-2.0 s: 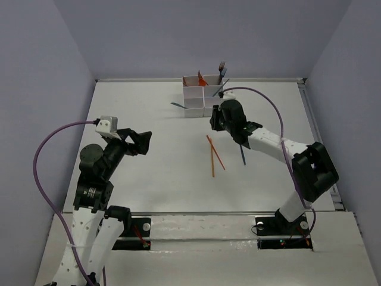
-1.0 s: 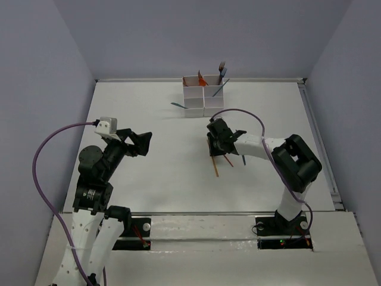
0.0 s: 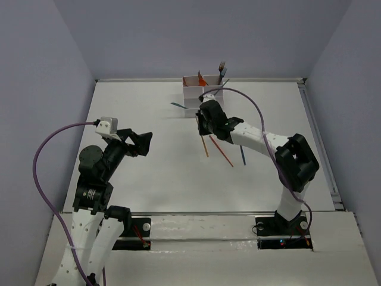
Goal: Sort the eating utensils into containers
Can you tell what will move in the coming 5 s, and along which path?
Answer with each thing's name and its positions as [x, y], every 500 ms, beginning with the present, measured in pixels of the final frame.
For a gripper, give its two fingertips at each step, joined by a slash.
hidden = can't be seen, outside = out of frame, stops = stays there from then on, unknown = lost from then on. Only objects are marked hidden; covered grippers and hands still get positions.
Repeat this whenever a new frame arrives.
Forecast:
yellow-orange chopstick: [202, 137] [217, 66] [215, 67] [213, 75] [215, 85] [219, 96] [220, 97] [220, 97] hidden hidden hidden
red-orange chopstick: [221, 151] [221, 151] [221, 151] [221, 151] [221, 151] [221, 151] [221, 151] [220, 151] [213, 107] [215, 78] [216, 77]
right gripper: [201, 132]/[199, 127] [217, 71]/[218, 61] [214, 73]/[216, 63] [211, 81]/[213, 70] [212, 95]/[214, 81] [218, 116]/[224, 100] [213, 145]/[208, 126] [214, 142]/[211, 135] [212, 102]/[212, 97] [213, 81]/[215, 71] [215, 82]/[217, 71]

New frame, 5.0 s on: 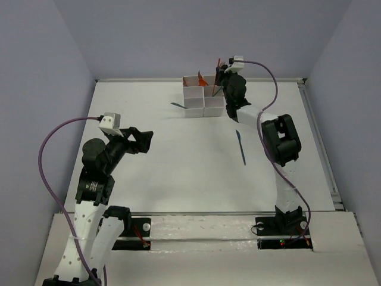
red-orange chopstick: [216, 77] [220, 96] stops
blue plastic knife: [240, 147] [240, 147] [240, 147] [240, 147] [227, 132] [199, 100] [189, 90] [188, 97] [187, 100] stops
left gripper: [133, 127]/[154, 131] [132, 128]/[152, 131] [132, 128]/[153, 133] [132, 129]/[153, 134] [133, 129]/[154, 134] [133, 129]/[154, 134] [132, 129]/[153, 133] [131, 128]/[152, 132] [129, 128]/[150, 132] [127, 129]/[149, 133] [124, 127]/[146, 133]
right gripper: [215, 82]/[217, 71] [219, 92]/[221, 77] [231, 132]/[234, 117] [238, 146]/[238, 135] [226, 132]/[226, 126] [200, 104]/[199, 99] [190, 96]/[189, 89] [190, 103]/[189, 96] [201, 108]/[208, 99] [216, 111]/[232, 104] [243, 150]/[239, 129]

